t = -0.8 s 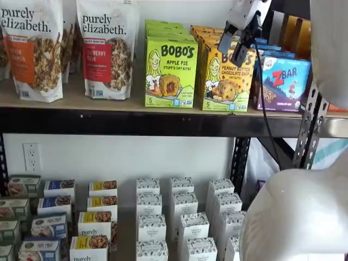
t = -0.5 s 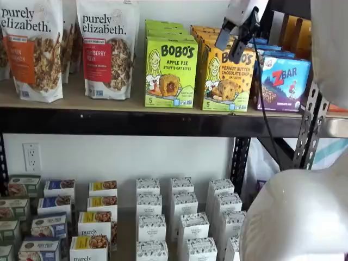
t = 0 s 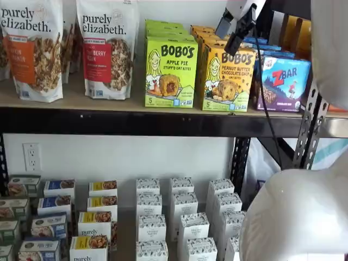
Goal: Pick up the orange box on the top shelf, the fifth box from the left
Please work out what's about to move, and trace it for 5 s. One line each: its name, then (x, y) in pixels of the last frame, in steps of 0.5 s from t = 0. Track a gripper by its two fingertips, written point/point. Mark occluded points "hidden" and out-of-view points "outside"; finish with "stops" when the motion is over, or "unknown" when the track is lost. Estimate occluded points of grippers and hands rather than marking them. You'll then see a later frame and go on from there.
robot gripper: (220, 36)/(230, 54) (225, 33)/(234, 50) (226, 39)/(236, 57) (228, 45)/(238, 63) (230, 49)/(240, 67) (231, 52)/(242, 70) (232, 55)/(243, 72) (233, 58)/(242, 73) (234, 61)/(241, 74) (235, 63)/(240, 73) (235, 65)/(238, 73)

